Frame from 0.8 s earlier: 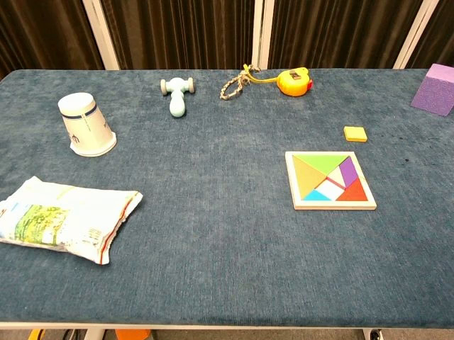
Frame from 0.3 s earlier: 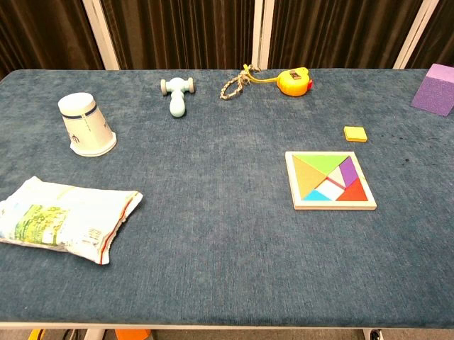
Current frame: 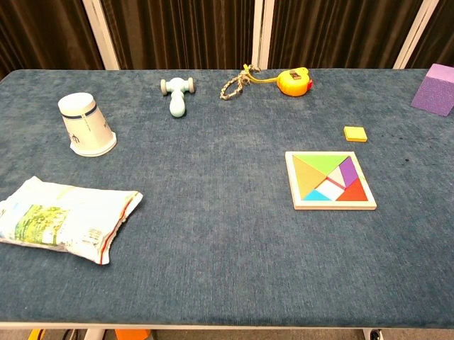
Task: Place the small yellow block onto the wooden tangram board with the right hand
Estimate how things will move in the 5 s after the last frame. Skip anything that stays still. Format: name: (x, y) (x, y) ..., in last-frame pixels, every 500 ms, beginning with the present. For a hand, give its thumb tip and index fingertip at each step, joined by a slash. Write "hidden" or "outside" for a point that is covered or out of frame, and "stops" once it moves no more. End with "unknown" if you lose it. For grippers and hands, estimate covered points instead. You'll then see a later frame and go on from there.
small yellow square block: (355, 134) (355, 134) (355, 134) (355, 134) (356, 134) (361, 137) (358, 125) (353, 153) (340, 175) (333, 185) (331, 186)
right robot hand: outside outside (400, 142)/(370, 94) (376, 148)/(350, 103) (364, 148)/(348, 123) (368, 146)/(356, 129) (366, 133)/(352, 115) (364, 160)/(342, 144) (353, 180)/(327, 166) (346, 189)/(320, 176) (345, 191)/(319, 178)

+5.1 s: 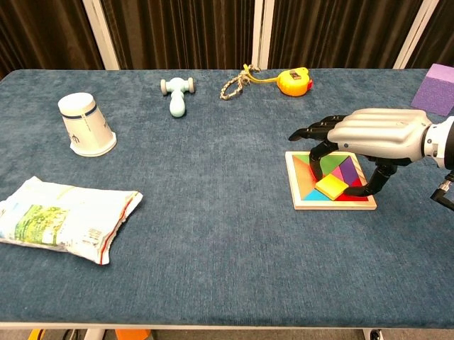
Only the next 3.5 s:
right robot hand: (345, 191)/(319, 178) (344, 189)/(295, 158) (367, 157)/(311, 142) (378, 145)/(321, 145) (372, 158)/(320, 167) (367, 164)/(321, 177) (376, 148)/(328, 164) outside

